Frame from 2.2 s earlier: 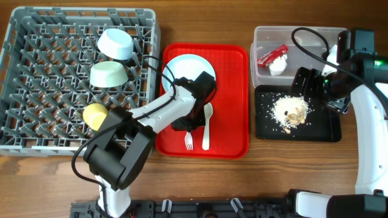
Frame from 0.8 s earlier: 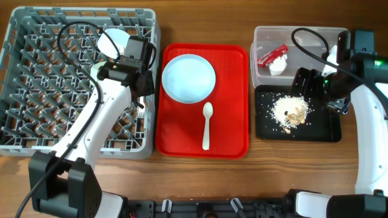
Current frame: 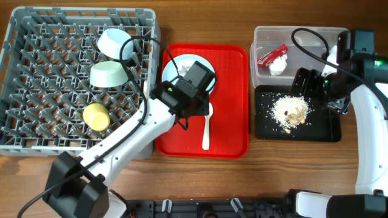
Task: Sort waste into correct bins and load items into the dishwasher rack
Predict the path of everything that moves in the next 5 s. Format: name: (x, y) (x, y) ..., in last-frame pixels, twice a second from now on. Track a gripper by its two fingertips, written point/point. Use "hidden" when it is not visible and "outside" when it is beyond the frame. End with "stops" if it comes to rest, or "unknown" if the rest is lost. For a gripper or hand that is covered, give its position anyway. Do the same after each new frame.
white plastic spoon: (207, 126) (207, 126) (188, 115) (170, 103) (155, 96) (147, 96) (140, 96) stops
light blue plate: (189, 79) (189, 79) (189, 79) (189, 79) (189, 79) (189, 79) (189, 79) (189, 79) (188, 78) (188, 79) (196, 75)
robot's left gripper: (183, 102)/(202, 102) (198, 118)/(214, 118) (205, 120)/(205, 120) (184, 103)/(184, 103) (137, 84)/(137, 84) (131, 85)/(137, 84) (134, 73)/(151, 72) (202, 72)/(219, 77) (206, 88)/(211, 90) (209, 91)/(211, 92) (214, 90)/(214, 90)

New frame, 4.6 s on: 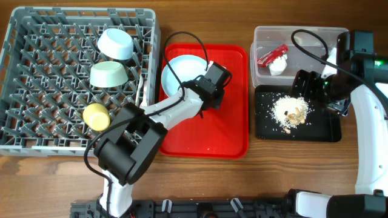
light blue plate: (188, 79) (198, 74) (167, 39) (152, 50) (146, 55) stops
robot's left gripper: (210, 91)/(210, 91) (218, 83)/(218, 83) (178, 36)/(178, 36) (156, 45)/(156, 45) (122, 54)/(148, 46) (95, 102)/(125, 88) (94, 126)/(126, 116) (89, 130)/(122, 121) stops
robot's right gripper: (290, 93)/(322, 106) (290, 94)/(322, 106) (290, 94)/(322, 106) (290, 94)/(322, 106) (290, 81)/(322, 91) (261, 70)/(292, 69) (278, 109)/(313, 108) (278, 113)/(313, 112) (292, 110)/(334, 105) (273, 110)/(307, 105) (269, 113)/(302, 109)

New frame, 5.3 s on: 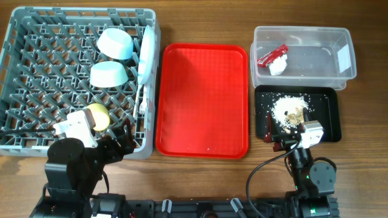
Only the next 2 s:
robot's left gripper: (90, 131)/(122, 121) (89, 125)/(117, 115) (95, 119)/(122, 113) (95, 119)/(122, 113) unknown

